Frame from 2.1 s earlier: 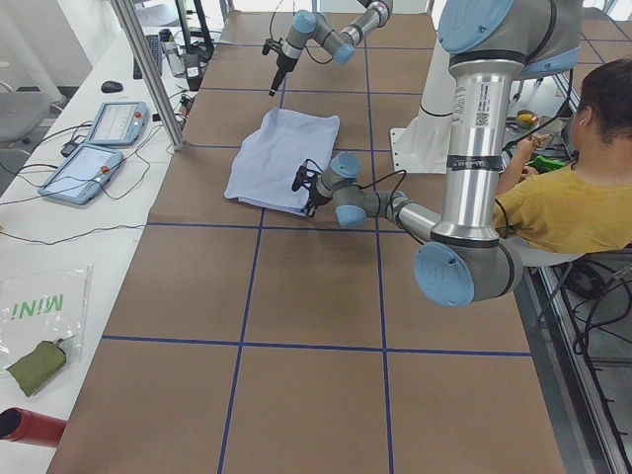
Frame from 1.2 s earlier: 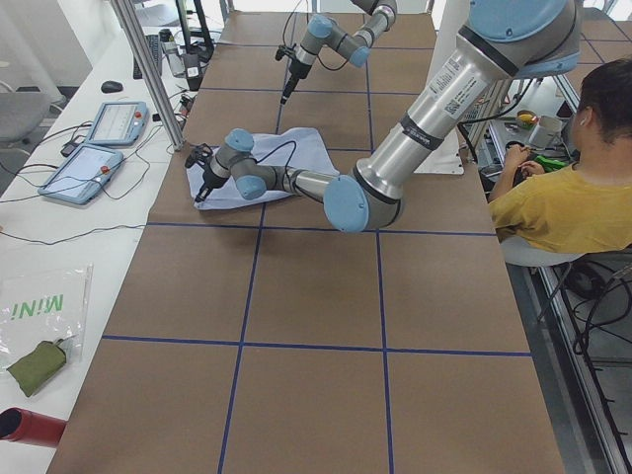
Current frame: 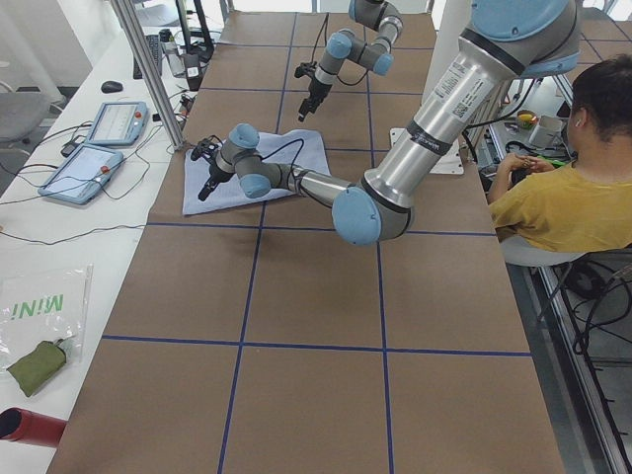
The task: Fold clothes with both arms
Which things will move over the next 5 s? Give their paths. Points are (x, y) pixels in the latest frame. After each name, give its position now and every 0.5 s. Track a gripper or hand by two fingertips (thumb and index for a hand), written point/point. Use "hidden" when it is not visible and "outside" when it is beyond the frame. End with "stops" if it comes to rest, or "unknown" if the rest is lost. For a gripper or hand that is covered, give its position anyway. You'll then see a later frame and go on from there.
hand on the left: (528, 162)/(530, 157) (530, 160)/(529, 155) (532, 159)/(528, 152) (532, 159)/(527, 152) (530, 161)/(526, 154) (529, 163)/(526, 156) (529, 165)/(526, 157) (529, 165)/(527, 157) (528, 167)/(528, 159) (525, 171)/(526, 165) (521, 175)/(525, 170)
hand on the right: (534, 162)/(524, 159) (535, 162)/(525, 160) (536, 163)/(526, 161) (536, 163)/(526, 162) (536, 163)/(526, 162) (535, 163)/(525, 162) (535, 162)/(525, 161) (535, 161)/(525, 160) (533, 161)/(523, 160) (529, 165)/(518, 166) (524, 168)/(514, 171)
robot's left gripper: (202, 199)/(215, 183) (206, 199)/(219, 183) (207, 199)/(219, 183) (207, 199)/(220, 183) (207, 200)/(220, 184) (207, 200)/(220, 184) (208, 202)/(221, 186) (210, 200)/(223, 184) (245, 194)/(254, 174) (298, 195)/(301, 172) (317, 193)/(316, 172)
robot's right gripper: (301, 122)/(312, 114) (310, 139)/(323, 132) (310, 146)/(321, 139) (309, 147)/(319, 140) (309, 147)/(318, 141) (309, 148)/(318, 142) (311, 147)/(315, 144) stops

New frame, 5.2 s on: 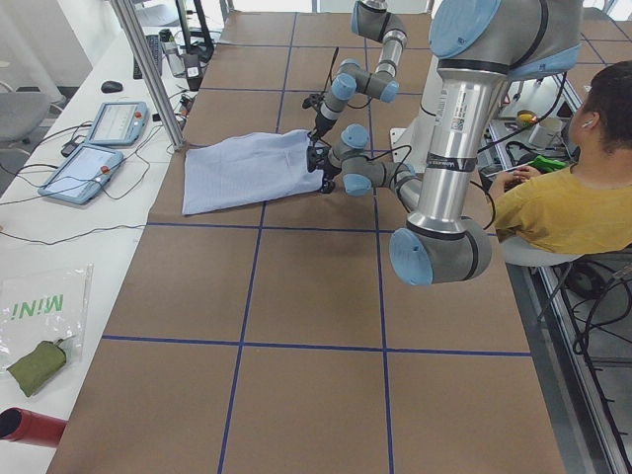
light blue cloth garment: (255, 171) (254, 171) (256, 170) (282, 158) (309, 147) (313, 144) (307, 146) (300, 150) (295, 153) stops
robot's left gripper: (320, 191)/(319, 170) (320, 186)/(320, 179) (321, 179)/(321, 179) (332, 150)/(332, 150) (355, 124)/(355, 124) (365, 117)/(365, 117) (330, 124)/(330, 124) (289, 140)/(289, 140) (267, 153)/(267, 153) (252, 162)/(254, 154) (245, 168)/(254, 151)
robot's right gripper: (312, 145)/(313, 145) (312, 145)/(312, 145) (312, 144)/(312, 144) (330, 123)/(330, 123) (368, 94)/(369, 94) (361, 89)/(361, 88) (327, 95)/(328, 95) (302, 112)/(302, 112) (288, 120)/(288, 120) (278, 118)/(282, 114) (278, 121)/(288, 111)

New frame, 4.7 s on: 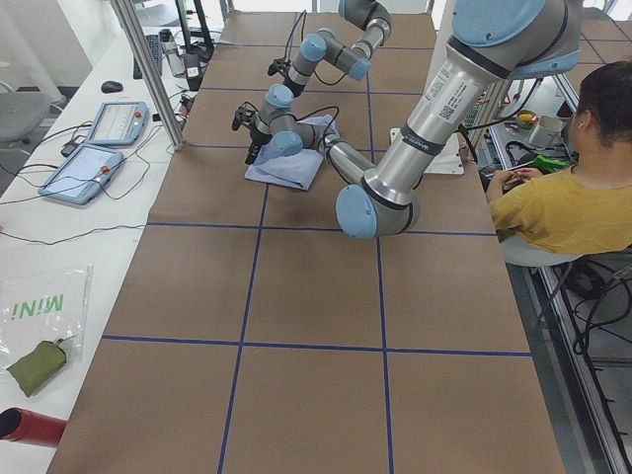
hand on the left: (513, 175)/(519, 172) (512, 175)/(517, 171) (510, 175)/(515, 170) (507, 173)/(509, 167) stops
robot's left gripper: (248, 164)/(253, 150) (245, 169)/(254, 152) (233, 178)/(247, 162) (229, 184)/(244, 167) (232, 183)/(245, 165) (248, 172)/(255, 152) (254, 162)/(253, 143) (256, 156)/(253, 141) (262, 160)/(258, 147) (259, 154)/(258, 154) (250, 159)/(250, 159)
robot's right gripper: (276, 118)/(282, 112) (282, 126)/(292, 115) (272, 145)/(282, 132) (252, 151)/(261, 138) (238, 139)/(247, 127) (238, 120)/(244, 109) (247, 103)/(250, 93) stops

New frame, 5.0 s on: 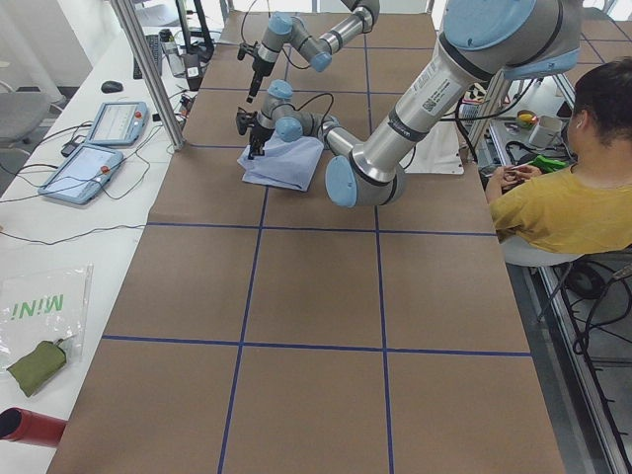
robot's left gripper: (251, 158)/(251, 158) (244, 160)/(244, 160) (241, 161)/(242, 149) (240, 171)/(249, 153) (237, 173)/(247, 156) (237, 173)/(247, 156) (237, 173)/(248, 156) (238, 174)/(248, 157) (256, 190)/(268, 172) (257, 224)/(277, 206) (268, 275)/(290, 253)
robot's right gripper: (249, 103)/(252, 92) (250, 105)/(253, 94) (257, 108)/(261, 98) (291, 118)/(299, 106) (311, 131)/(318, 119) (307, 135)/(314, 123) (302, 142)/(309, 131) (300, 123)/(306, 111) (289, 85)/(293, 72) (287, 43)/(287, 32) (309, 8)/outside

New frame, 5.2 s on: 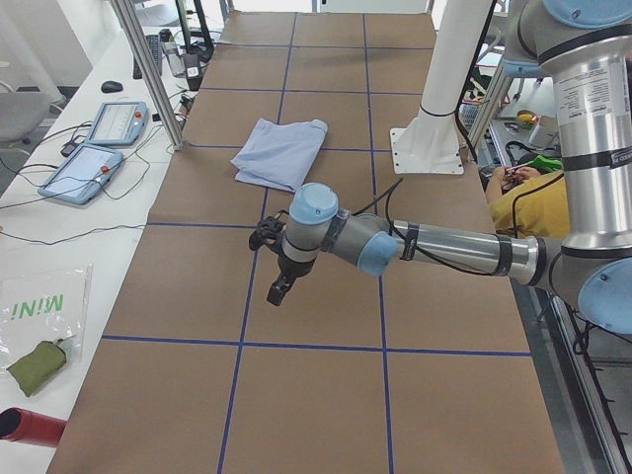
hand on the left: (506, 173)/(507, 167) (507, 173)/(508, 167) (509, 173)/(511, 167) (514, 174)/(516, 166) (519, 175)/(522, 166) (518, 173)/(522, 164) (517, 171)/(521, 162) (516, 168)/(520, 160) (513, 169)/(514, 160) (510, 170)/(507, 161) (513, 175)/(512, 168)
hand on the right: (517, 170)/(509, 175) (520, 169)/(512, 174) (525, 168)/(518, 173) (535, 164)/(528, 169) (545, 160)/(538, 166) (547, 160)/(540, 166) (547, 160)/(540, 166) (548, 160)/(541, 166) (550, 161)/(543, 166) (553, 163)/(546, 167) (546, 165)/(536, 169)
robot's left gripper: (276, 302)/(296, 276) (288, 336)/(300, 303) (288, 338)/(298, 303) (295, 341)/(303, 306) stops

